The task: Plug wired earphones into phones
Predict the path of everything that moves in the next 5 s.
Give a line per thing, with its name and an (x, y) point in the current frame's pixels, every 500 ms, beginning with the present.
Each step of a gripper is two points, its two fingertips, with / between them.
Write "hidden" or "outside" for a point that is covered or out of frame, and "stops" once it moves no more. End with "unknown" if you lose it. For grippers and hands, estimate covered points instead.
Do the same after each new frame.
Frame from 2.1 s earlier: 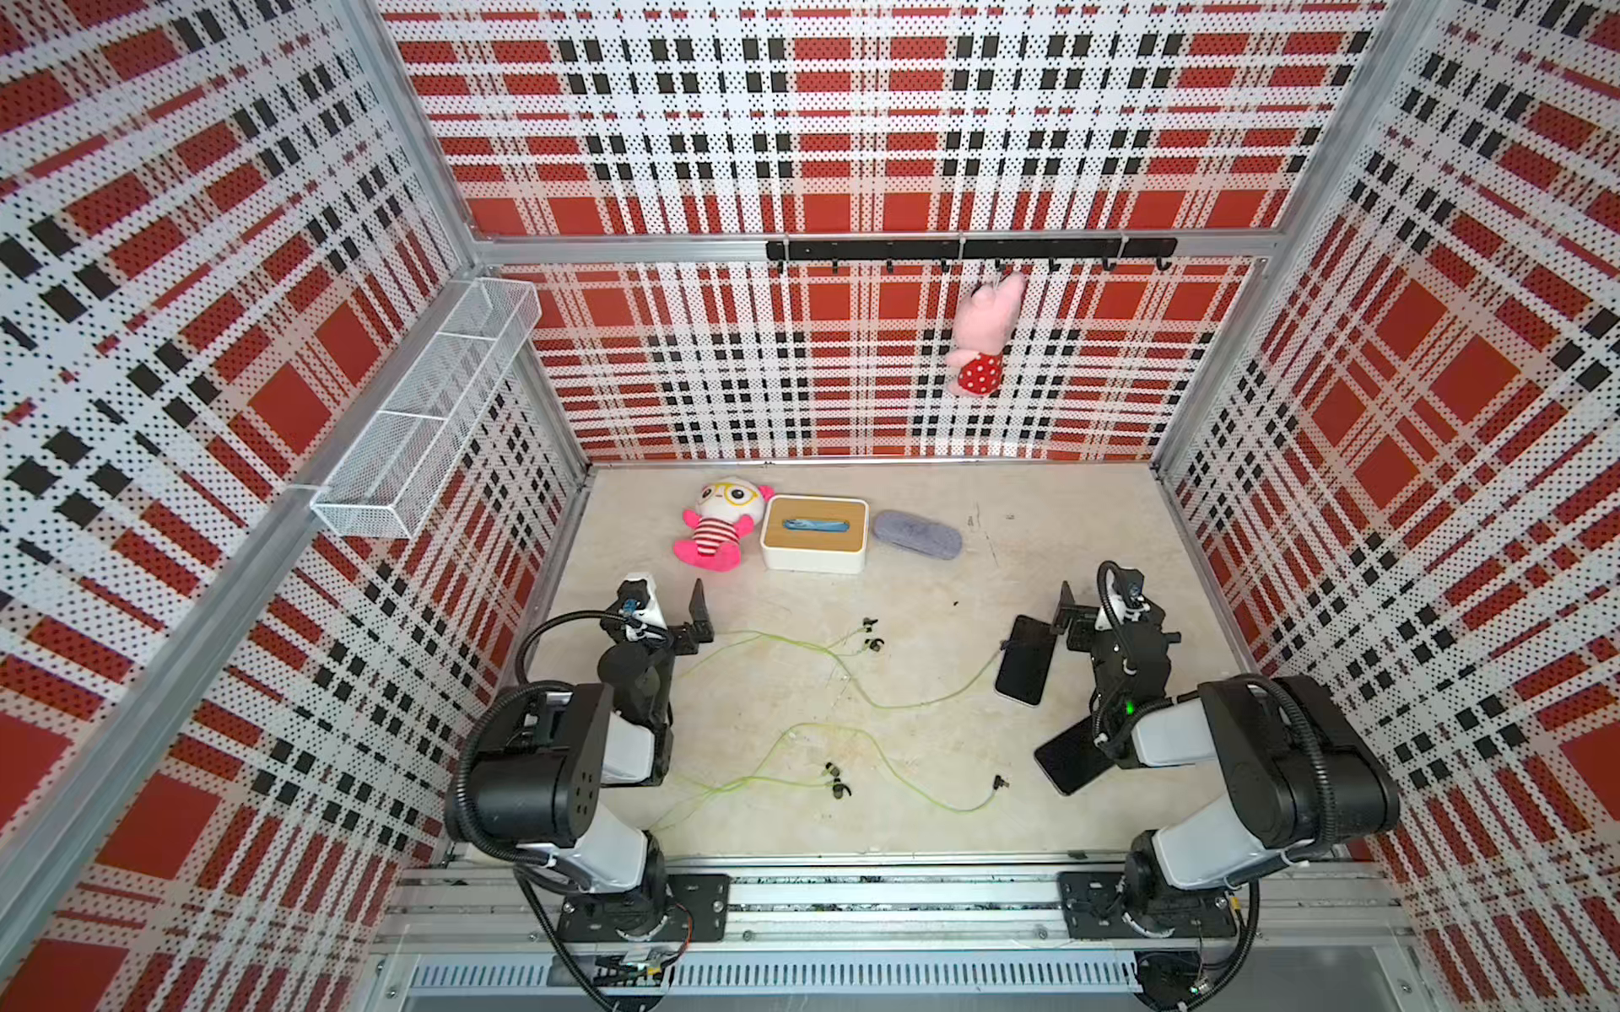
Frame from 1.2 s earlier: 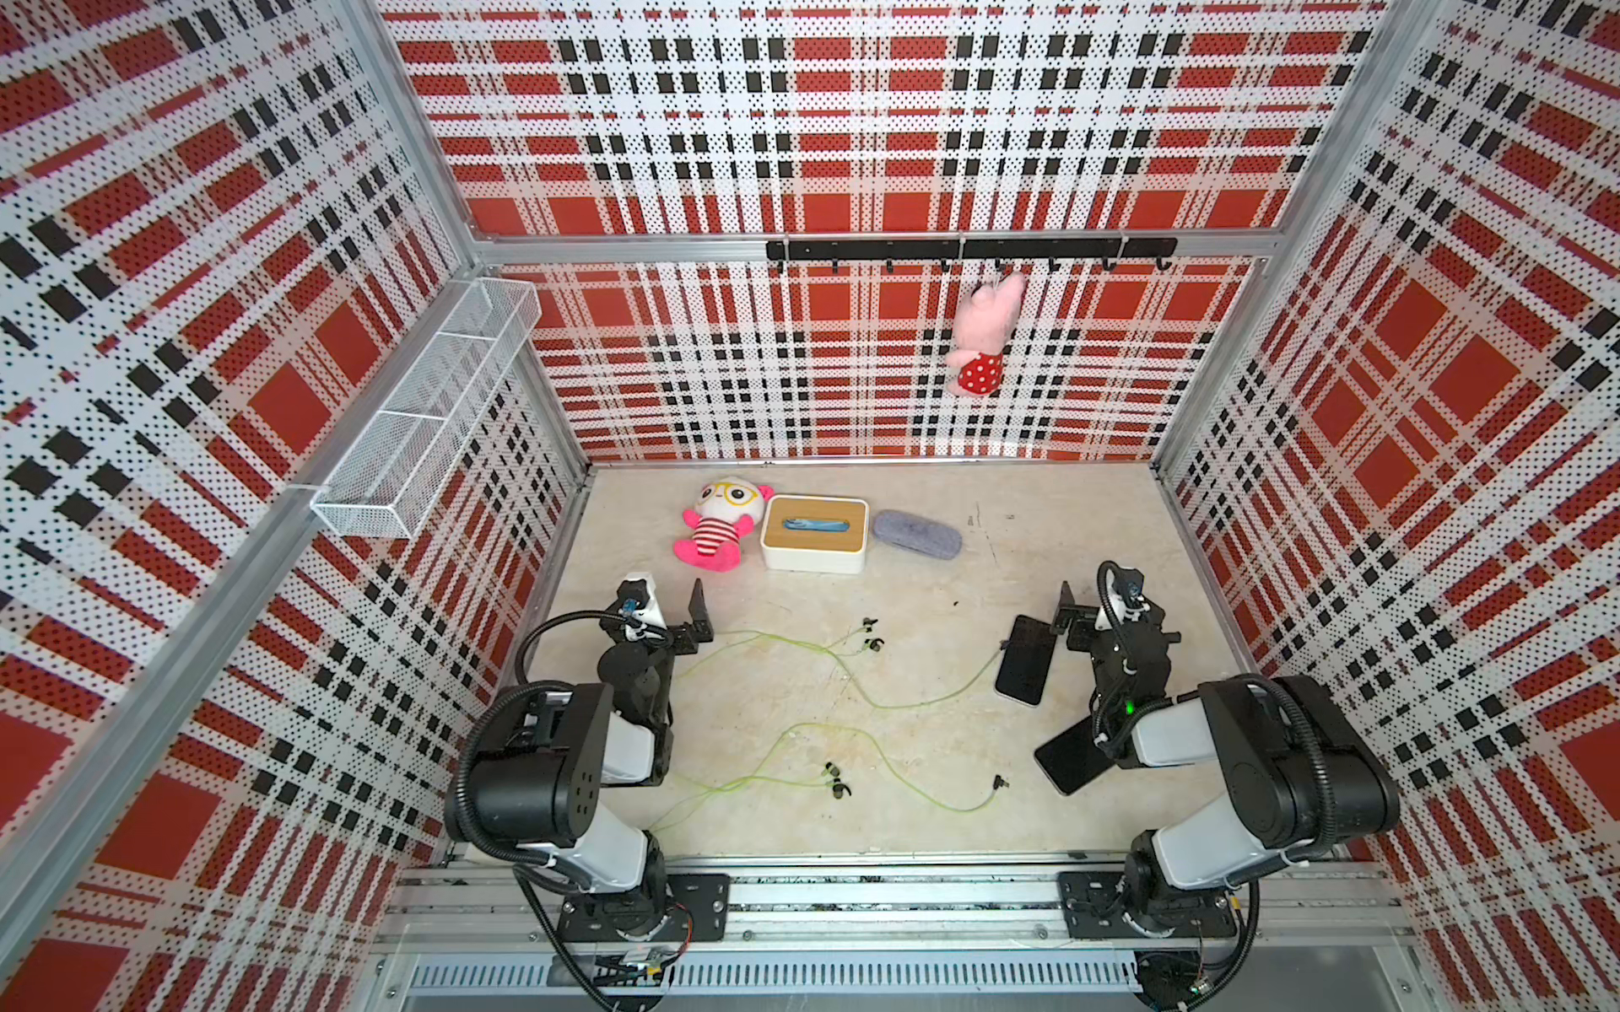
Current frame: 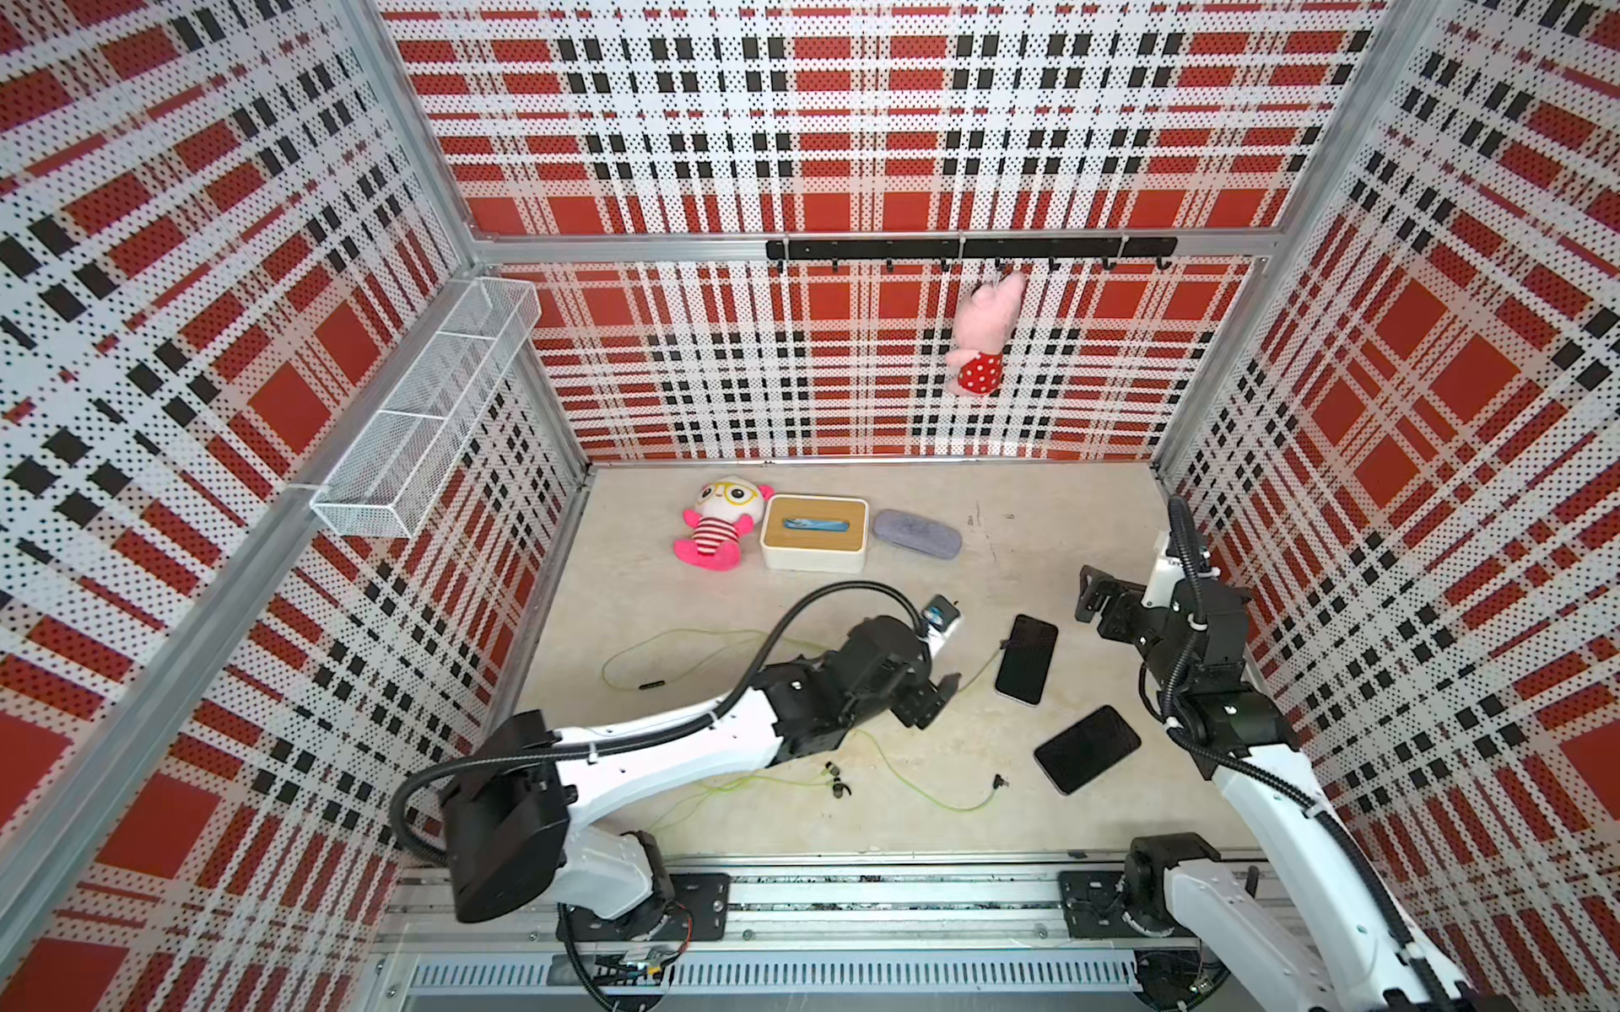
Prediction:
green wired earphones: (795, 769) (795, 769) (795, 769) (795, 769) (794, 768) (788, 764) (772, 754) stops
robot's left gripper: (917, 639)/(957, 680) (994, 751)/(1004, 780) (982, 786)/(992, 816) (980, 791)/(988, 811) (983, 796)/(984, 799) (951, 716)/(951, 717) (916, 669)/(917, 670) (918, 653)/(919, 654) (918, 654)/(924, 658) (896, 636)/(923, 668) (920, 658)/(931, 684)
robot's right gripper: (1089, 569)/(1157, 585) (1148, 566)/(1224, 595) (1149, 568)/(1225, 597) (1145, 572)/(1221, 600) (1144, 574)/(1220, 602) (1101, 583)/(1166, 602) (965, 622)/(980, 631) (932, 619)/(935, 621) (934, 622)/(934, 623) (941, 627)/(941, 626) (950, 657)/(950, 655)

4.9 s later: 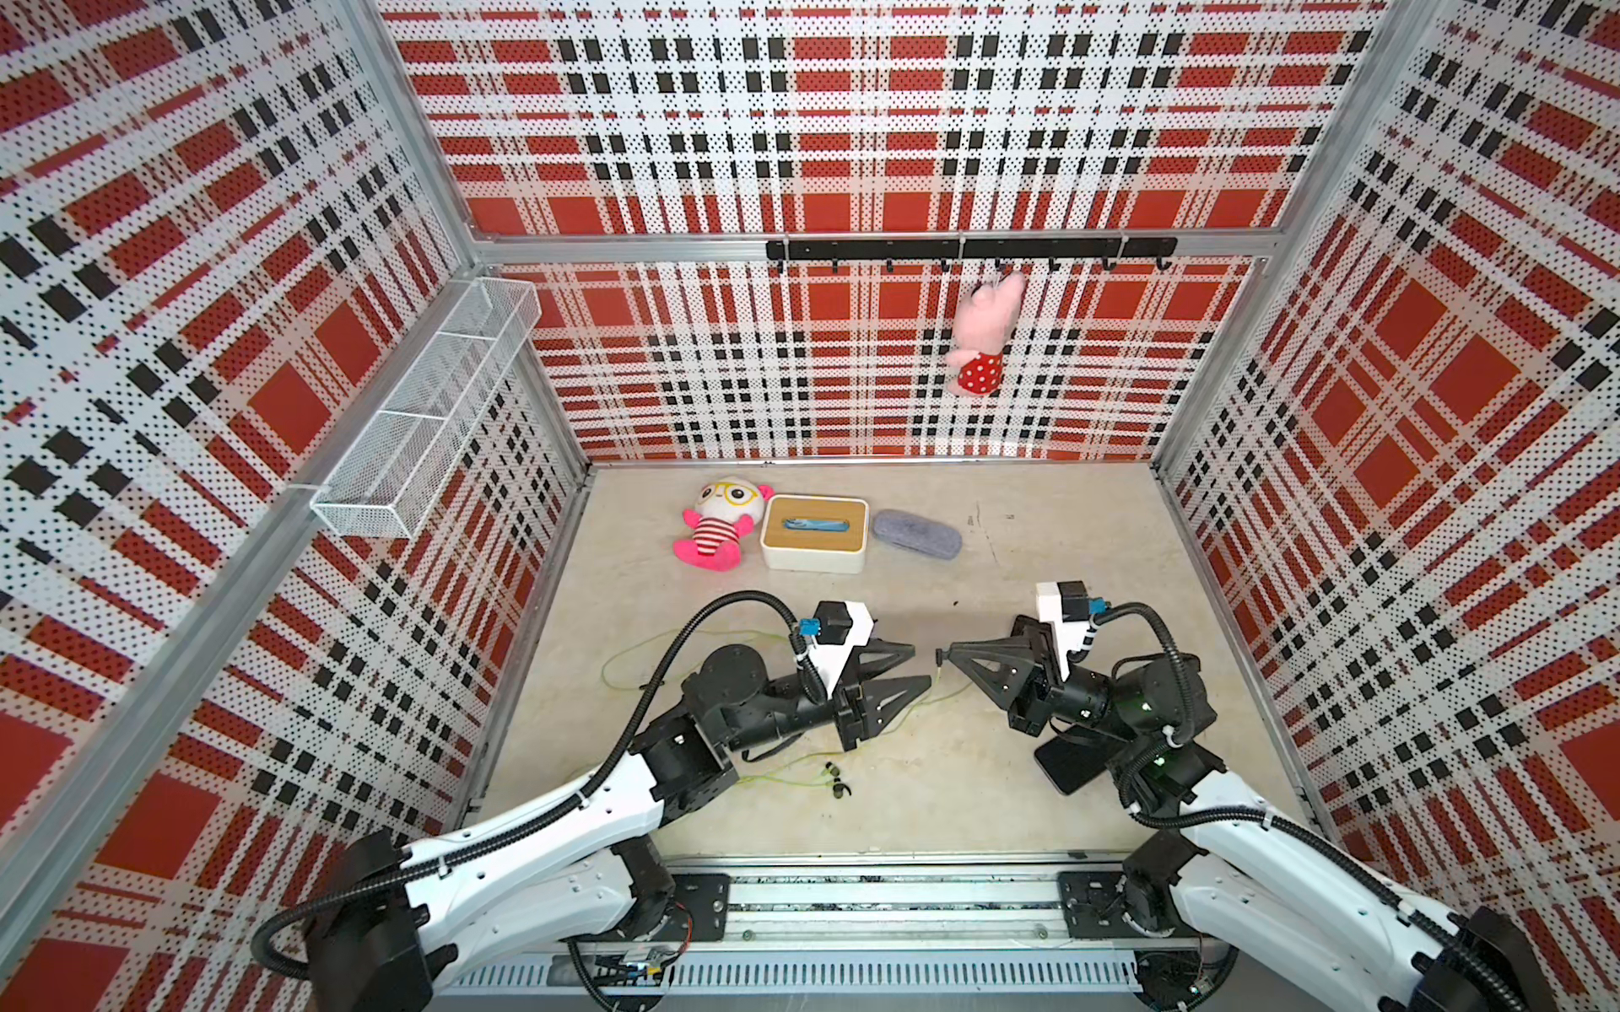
black smartphone: (1086, 749) (1086, 749) (1086, 749) (1086, 749) (1086, 749) (1086, 749) (1086, 749) (1086, 749) (1076, 754) (1033, 729) (1033, 751)
robot's left gripper: (913, 650)/(929, 680) (931, 668)/(937, 684) (933, 671)/(935, 674) (883, 648)/(885, 650) (886, 682)/(888, 685) (904, 711)/(906, 714) (908, 716)/(910, 719) (908, 716)/(910, 718) (907, 713)/(909, 716) stops
robot's right gripper: (952, 652)/(951, 651) (946, 665)/(946, 663) (939, 677)/(942, 636) (991, 705)/(1010, 632) (1071, 771)/(1044, 700) (1102, 777)/(1069, 711) (1110, 773)/(1075, 710) (1111, 767)/(1081, 715) (1098, 771)/(1071, 722) (1048, 754)/(1037, 702) (1050, 775)/(1036, 724)

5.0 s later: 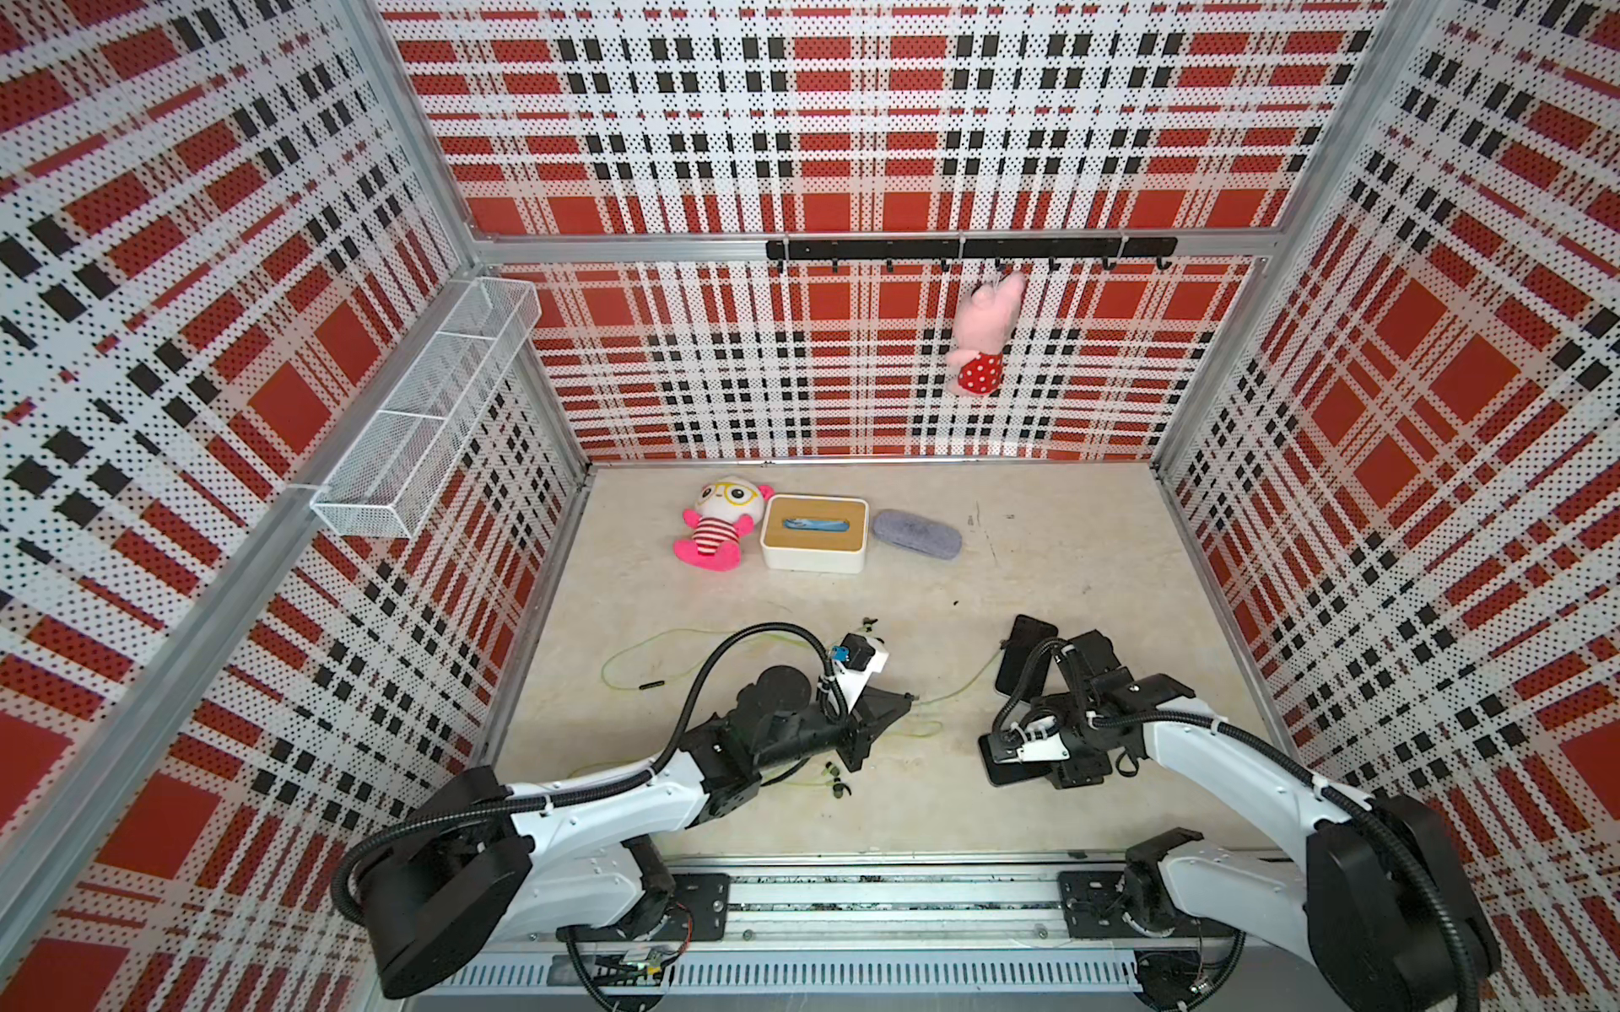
black smartphone: (1033, 751) (1033, 751) (1033, 751) (1037, 751) (1032, 720) (1028, 682) stops
robot's left gripper: (906, 703)/(908, 705) (906, 702)/(908, 704) (905, 701)/(907, 703) (902, 694)/(904, 696) (910, 702)/(912, 704) (948, 697)/(950, 700) (970, 683)/(972, 685) stops
robot's right gripper: (1050, 775)/(1036, 724) (1053, 781)/(1034, 723) (1055, 775)/(1035, 726) (1052, 769)/(1036, 720) (1039, 746)/(1039, 694) (1022, 696)/(1039, 649) stops

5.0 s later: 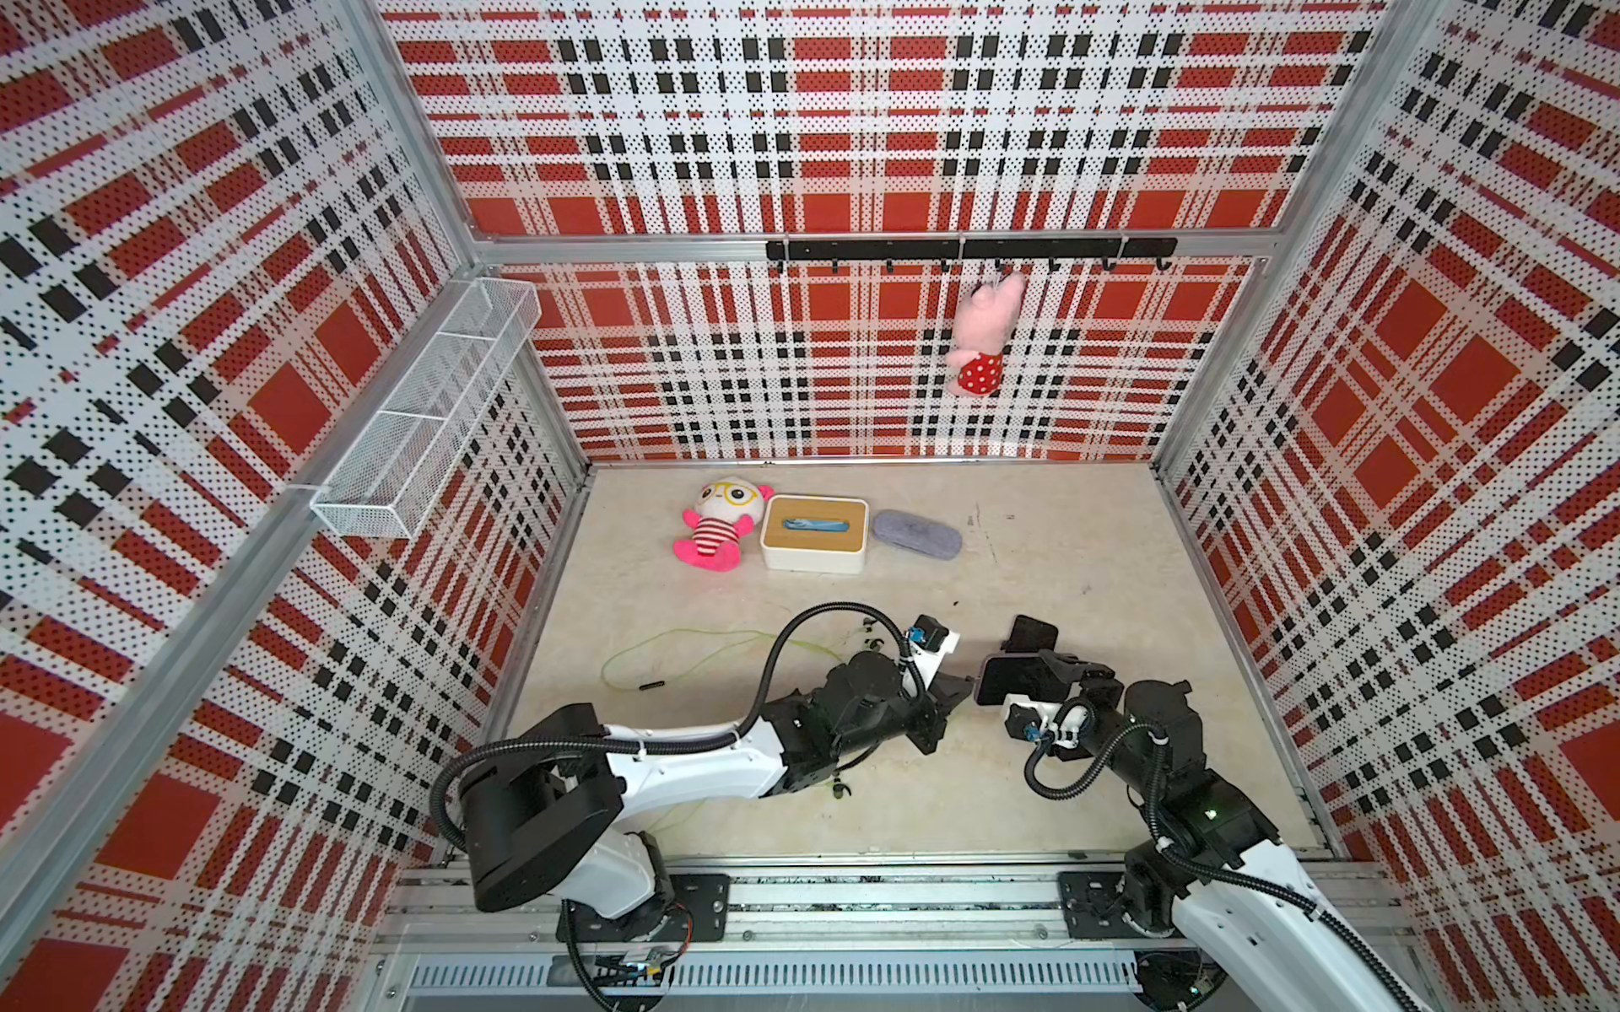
black smartphone: (1028, 681) (1030, 681) (1032, 683) (1037, 687) (1042, 688) (1041, 694) (1066, 727) (1076, 760) stops
robot's left gripper: (967, 687)/(969, 689) (971, 687)/(974, 689) (977, 689)/(979, 691) (980, 694)/(983, 696) (986, 694)/(988, 696) (958, 679)/(985, 703) (882, 654)/(915, 679) (874, 653)/(908, 680) (867, 653)/(902, 679) (958, 651)/(989, 679) (991, 642)/(1008, 658)
robot's right gripper: (1026, 699)/(1042, 653) (1030, 700)/(1045, 654) (1031, 701)/(1046, 655) (1033, 706)/(1047, 660) (1043, 707)/(1054, 659) (1036, 720)/(1044, 670) (1077, 761)/(1079, 708) (1094, 794)/(1090, 742) (1074, 736)/(1090, 669) (1050, 596)/(1117, 599) (1085, 620)/(1138, 650)

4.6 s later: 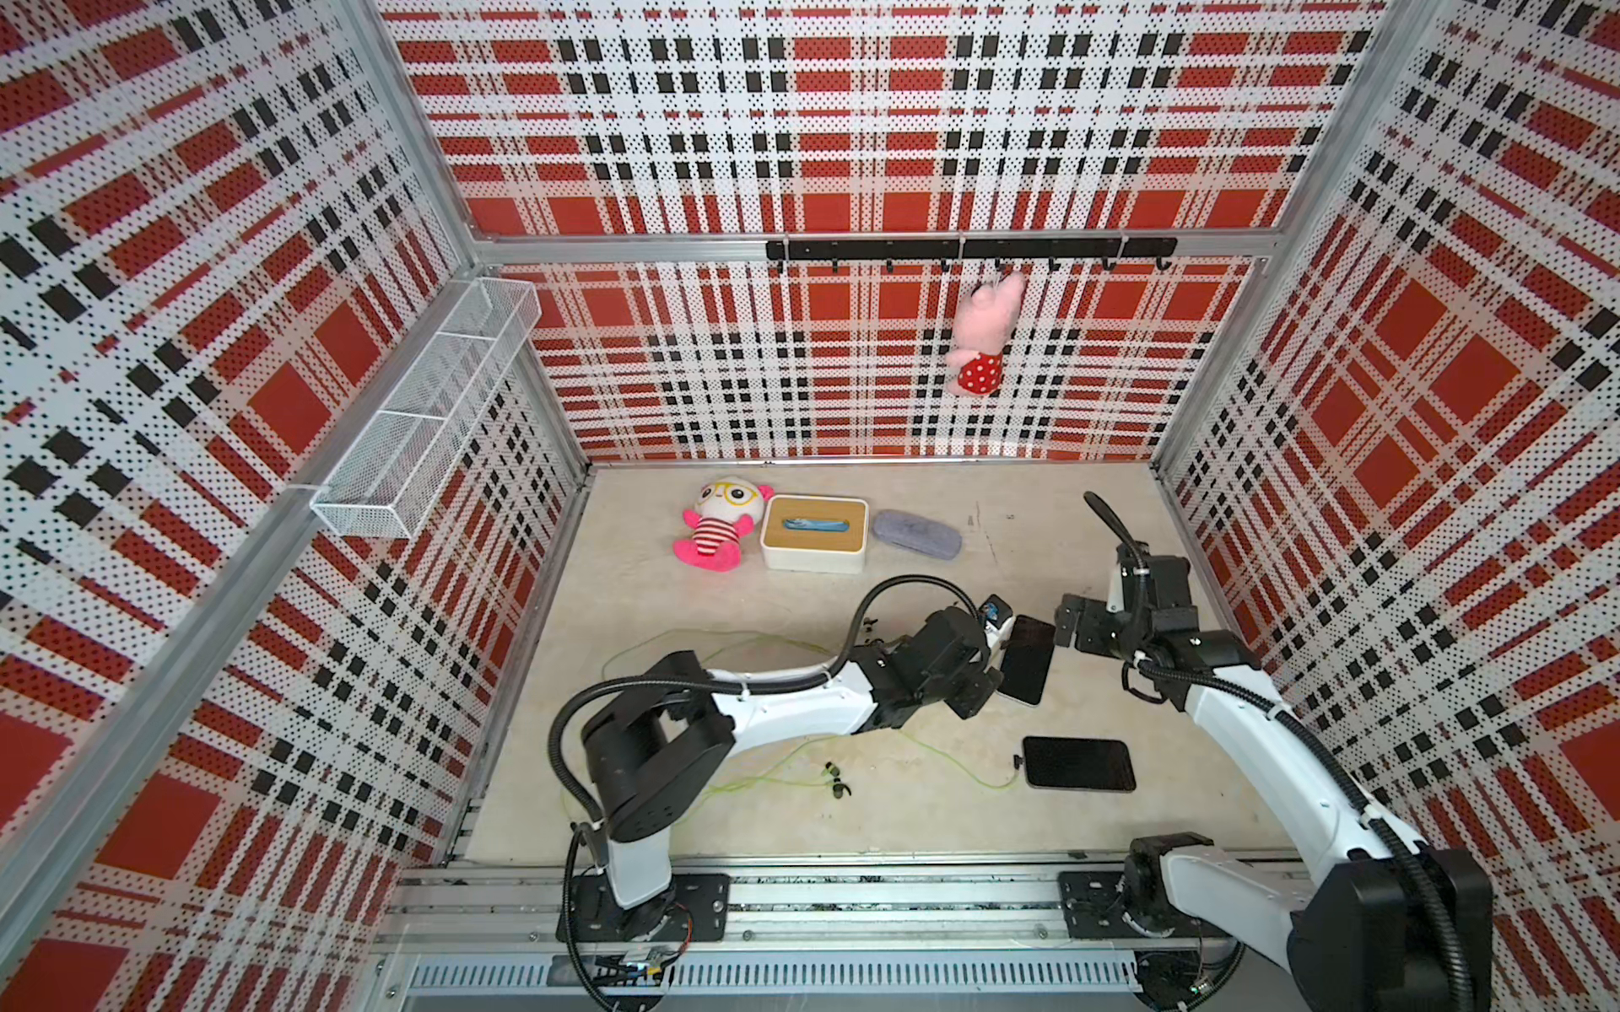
robot's left gripper: (969, 651)/(997, 677) (992, 640)/(1005, 654) (986, 650)/(995, 660) (985, 648)/(999, 663) (989, 650)/(1000, 662) (996, 651)/(998, 653) (984, 655)/(984, 656) (990, 660)/(990, 661) (972, 685)/(973, 686) (964, 684)/(964, 685) (968, 735)/(985, 779)
robot's right gripper: (1062, 612)/(1127, 626) (1085, 624)/(1136, 653) (1087, 621)/(1134, 648) (1083, 629)/(1129, 655) (1082, 631)/(1127, 657) (1083, 631)/(1127, 656) (1077, 603)/(1125, 617) (1035, 609)/(1076, 572) (1006, 642)/(1016, 594) (986, 684)/(980, 648) (1046, 628)/(1082, 595)

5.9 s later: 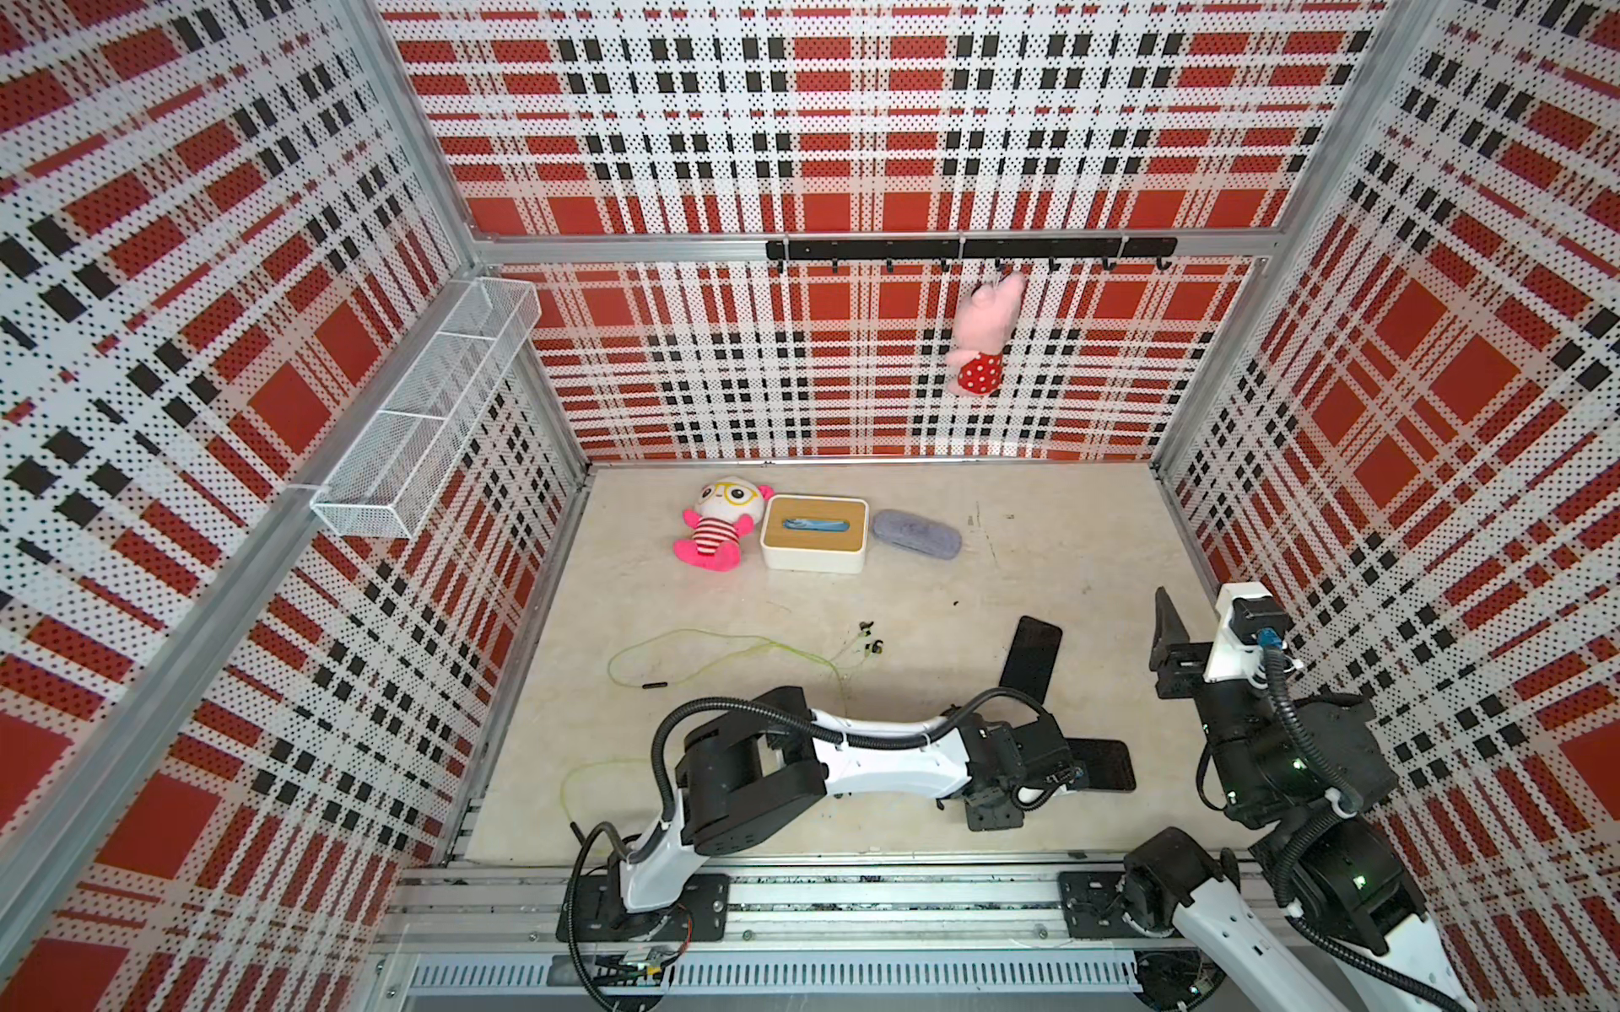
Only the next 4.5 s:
robot's left gripper: (996, 784)/(1000, 812) (1000, 793)/(1003, 811) (1001, 785)/(1004, 808) (996, 794)/(998, 812) (997, 792)/(999, 807) (1004, 793)/(1006, 809) (1010, 792)/(1011, 802) (1004, 794)/(1005, 798) (1019, 773)/(1020, 777) (989, 747)/(989, 749)
robot's right gripper: (1158, 590)/(1216, 586) (1155, 594)/(1212, 590) (1147, 599)/(1204, 594) (1143, 603)/(1199, 598) (1144, 604)/(1200, 599) (1147, 606)/(1205, 602) (1150, 608)/(1210, 603) (1149, 607)/(1212, 602) (1104, 632)/(1169, 608) (1052, 688)/(1096, 637)

